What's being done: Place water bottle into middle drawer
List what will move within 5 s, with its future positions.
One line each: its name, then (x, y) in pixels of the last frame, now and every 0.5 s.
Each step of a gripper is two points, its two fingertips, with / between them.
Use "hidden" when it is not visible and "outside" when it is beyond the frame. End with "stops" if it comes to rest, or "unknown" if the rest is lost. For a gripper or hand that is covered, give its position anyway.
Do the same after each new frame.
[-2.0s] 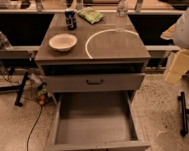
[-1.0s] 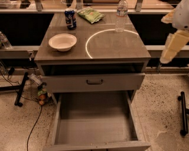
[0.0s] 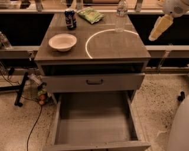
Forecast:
clear plastic water bottle: (121, 16) (121, 16) (121, 16) (121, 16) (121, 16) (121, 16) (121, 16) (121, 16) (122, 16) (124, 15) (131, 13)
robot gripper with yellow fingers: (151, 39)/(152, 34) (145, 39)/(146, 34) (137, 37)/(138, 32) (131, 35)/(132, 31) (125, 33)/(127, 29) (119, 30)/(121, 27) (113, 27)/(116, 23) (112, 23)/(115, 18) (115, 18)/(118, 15) (120, 15)/(122, 13) (127, 13)/(129, 11)

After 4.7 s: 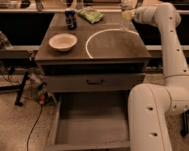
clear plastic water bottle: (126, 14) (134, 13) (148, 16) (161, 20) (167, 24) (171, 32) (174, 49) (169, 52) (168, 56) (160, 80) (151, 94)
robot gripper with yellow fingers: (122, 14)/(124, 12) (129, 12)/(131, 10) (144, 16)/(145, 13) (158, 21)/(159, 18) (164, 24)/(165, 21) (169, 33)/(170, 29) (171, 50)/(172, 45) (167, 53)/(169, 48) (166, 58)/(168, 52) (160, 83)/(163, 73) (152, 99)/(156, 86)

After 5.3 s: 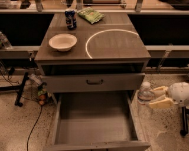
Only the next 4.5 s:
clear plastic water bottle: (146, 101) (129, 101) (116, 102) (110, 104) (106, 107) (105, 109) (104, 110) (106, 110) stops
robot gripper with yellow fingers: (146, 105)/(149, 93) (129, 105)/(133, 93) (116, 106)/(119, 95) (109, 108)/(112, 97) (105, 111)/(108, 101) (104, 113)/(107, 104) (103, 114)/(107, 105) (104, 114)/(109, 103) (110, 119)/(117, 100) (116, 123)/(123, 98)

